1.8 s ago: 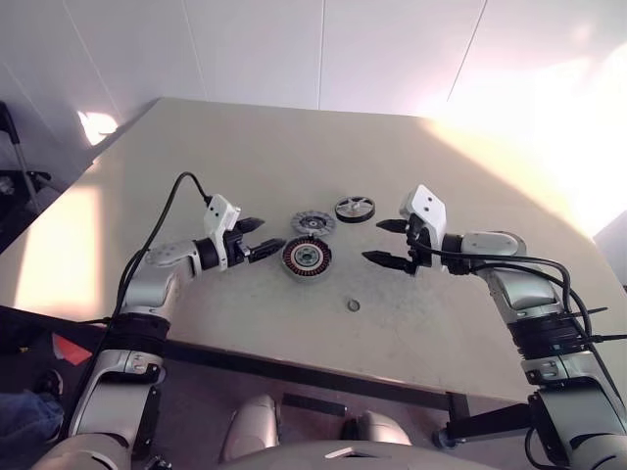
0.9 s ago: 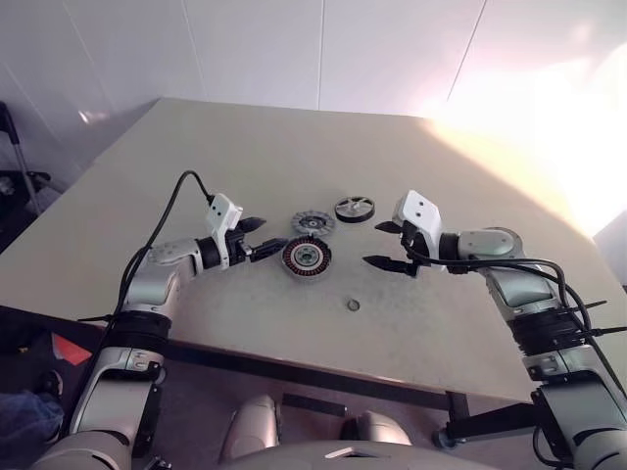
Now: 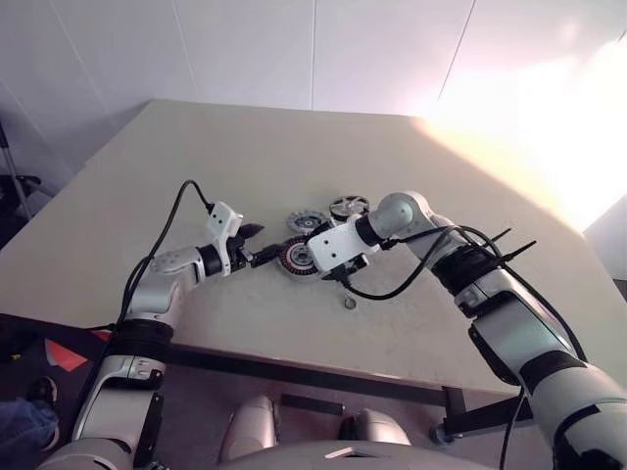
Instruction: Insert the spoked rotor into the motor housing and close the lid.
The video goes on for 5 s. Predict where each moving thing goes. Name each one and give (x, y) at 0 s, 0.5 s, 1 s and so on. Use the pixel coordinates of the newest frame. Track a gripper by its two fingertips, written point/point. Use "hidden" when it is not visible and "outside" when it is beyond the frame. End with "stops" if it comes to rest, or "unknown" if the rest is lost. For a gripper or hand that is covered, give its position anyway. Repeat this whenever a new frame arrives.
round motor housing: (302, 259) (302, 259) (301, 259) (315, 259) (329, 258) (338, 258) (342, 259) stops
gray finned lid: (308, 222) (308, 222) (308, 222) (317, 222) (326, 221) (333, 223) stops
spoked rotor: (349, 208) (349, 208) (349, 208) (355, 209) (362, 210) (365, 211) (363, 211) (361, 210) (358, 210) stops
left gripper: (265, 226)/(285, 246) (264, 226)/(284, 246) (262, 228)/(282, 248) (262, 228)/(284, 247) (262, 227)/(285, 245) (263, 229)/(287, 246) (265, 232)/(288, 250) (266, 236)/(289, 253) (275, 236)/(297, 255) (282, 238)/(303, 258) (284, 239)/(304, 259)
right gripper: (310, 240)/(323, 277) (307, 245)/(322, 282) (308, 249)/(321, 274) (319, 251)/(334, 273) (331, 254)/(346, 271) (344, 252)/(357, 271) (360, 245)/(367, 272) (375, 238)/(377, 274) (368, 259)/(363, 295) (360, 281)/(352, 315) (357, 290)/(352, 317)

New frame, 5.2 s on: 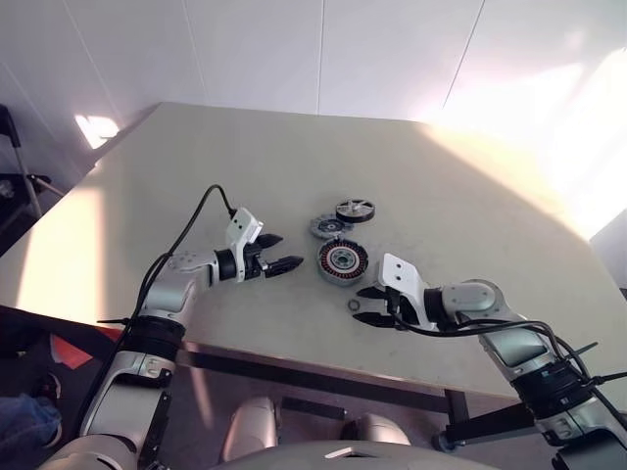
small metal ring: (354, 305) (360, 298) (366, 241) (352, 251) (348, 254) (345, 257) stops
left gripper: (284, 238)/(304, 258) (282, 236)/(304, 257) (282, 235)/(304, 256) (276, 234)/(298, 254) (275, 233)/(297, 252) (274, 232)/(296, 251) stops
right gripper: (356, 293)/(352, 315) (361, 291)/(358, 304) (367, 234)/(364, 247) (355, 244)/(351, 256) (352, 241)/(348, 256) (350, 238)/(345, 257) (346, 237)/(343, 252) (344, 245)/(341, 256) (341, 253)/(339, 259) (338, 254)/(336, 258) (336, 211)/(334, 217)

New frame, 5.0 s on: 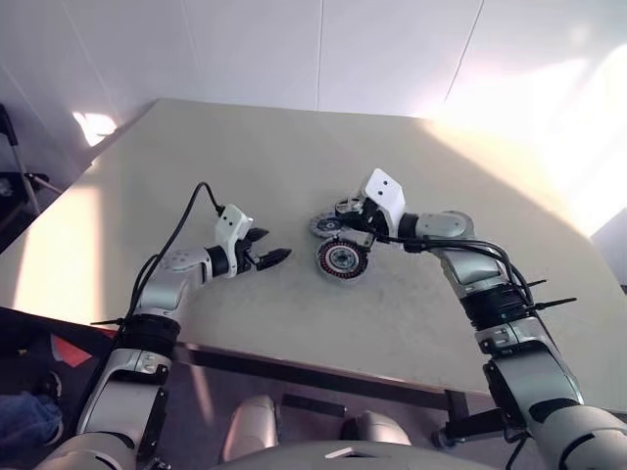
spoked rotor: (355, 210) (352, 209) (350, 208) (351, 208) (347, 206) (346, 205) (345, 205) (346, 195) (347, 186) (340, 219) (344, 240)
right gripper: (336, 211)/(334, 217) (364, 194)/(353, 203) (374, 188)/(363, 203) (377, 199)/(372, 201) (364, 209)/(362, 212) (361, 198)/(369, 209) (357, 198)/(362, 207) (357, 194)/(362, 202) (359, 191)/(363, 198) (354, 223)/(360, 228) (354, 244)/(361, 247)

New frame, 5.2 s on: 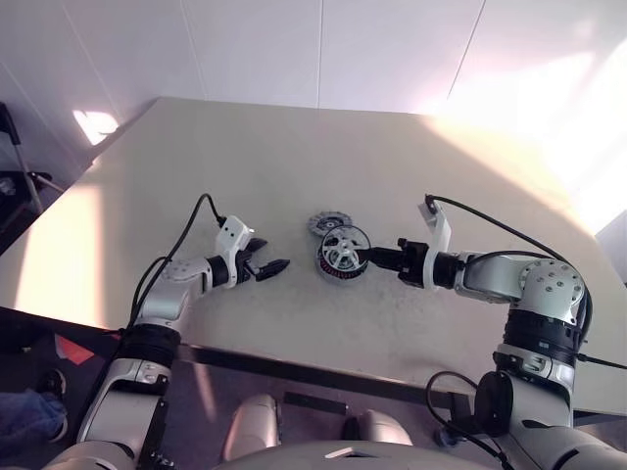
spoked rotor: (346, 248) (344, 252) (342, 257) (344, 258) (343, 258) (342, 258) (344, 258) (344, 258) (341, 257) (338, 257) (335, 257)
right gripper: (355, 252)/(362, 255) (353, 251)/(361, 256) (358, 243)/(365, 252) (376, 225)/(358, 243) (365, 222)/(339, 248) (353, 241)/(334, 258) (357, 227)/(348, 251) (362, 223)/(366, 254) (360, 241)/(377, 270) (354, 246)/(371, 274) (344, 249)/(361, 273)

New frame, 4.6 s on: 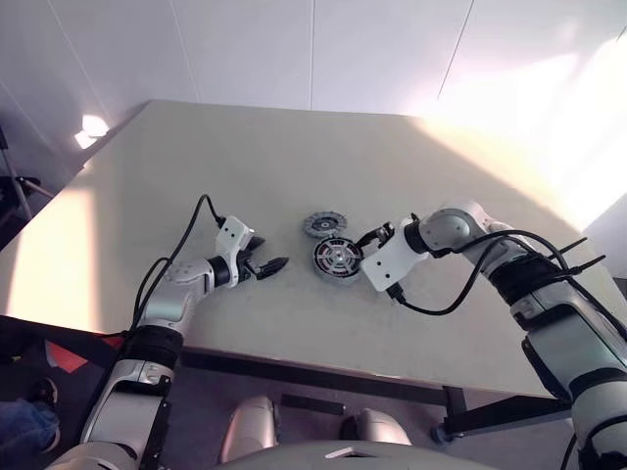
gray finned lid: (324, 224) (321, 224) (312, 224) (314, 226) (315, 227) (316, 228) (318, 228) (319, 228) (325, 224) (347, 221) (369, 235)
right gripper: (353, 247)/(369, 275) (342, 250)/(359, 272) (348, 250)/(358, 266) (345, 251)/(359, 272) (343, 252)/(360, 277) (340, 255)/(363, 280) (342, 257)/(366, 281) (347, 254)/(365, 277) (349, 256)/(358, 270) (352, 255)/(359, 265) (347, 258)/(351, 268)

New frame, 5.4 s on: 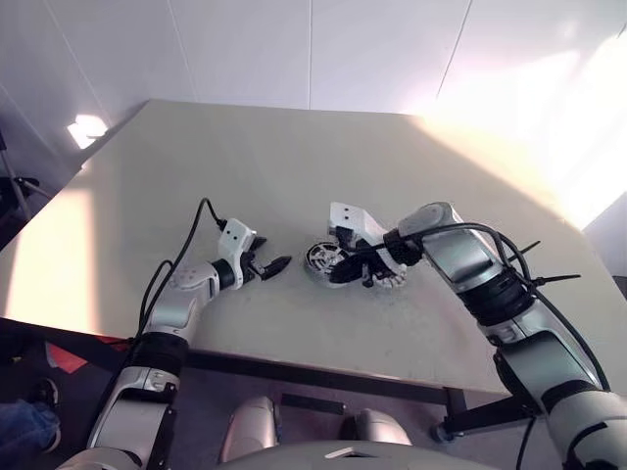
gray finned lid: (385, 267) (379, 275) (379, 277) (384, 281) (388, 285) (390, 284) (389, 275) (388, 265) (388, 262) (386, 258) (383, 257)
spoked rotor: (328, 259) (326, 262) (328, 265) (333, 267) (336, 270) (338, 271) (337, 270) (335, 269) (335, 269) (332, 268) (328, 267)
left gripper: (267, 239)/(292, 257) (267, 239)/(292, 257) (270, 239)/(294, 257) (276, 241)/(298, 261) (280, 244)/(300, 266) (281, 245)/(301, 266) (280, 244)/(300, 266) stops
right gripper: (332, 267)/(330, 280) (327, 235)/(328, 243) (358, 224)/(362, 230) (404, 263)/(411, 273) (402, 296)/(410, 312) (393, 294)/(402, 309) (390, 272)/(396, 284) (387, 250)/(389, 260) (379, 242)/(383, 253) (375, 243)/(380, 252) (374, 246)/(379, 253)

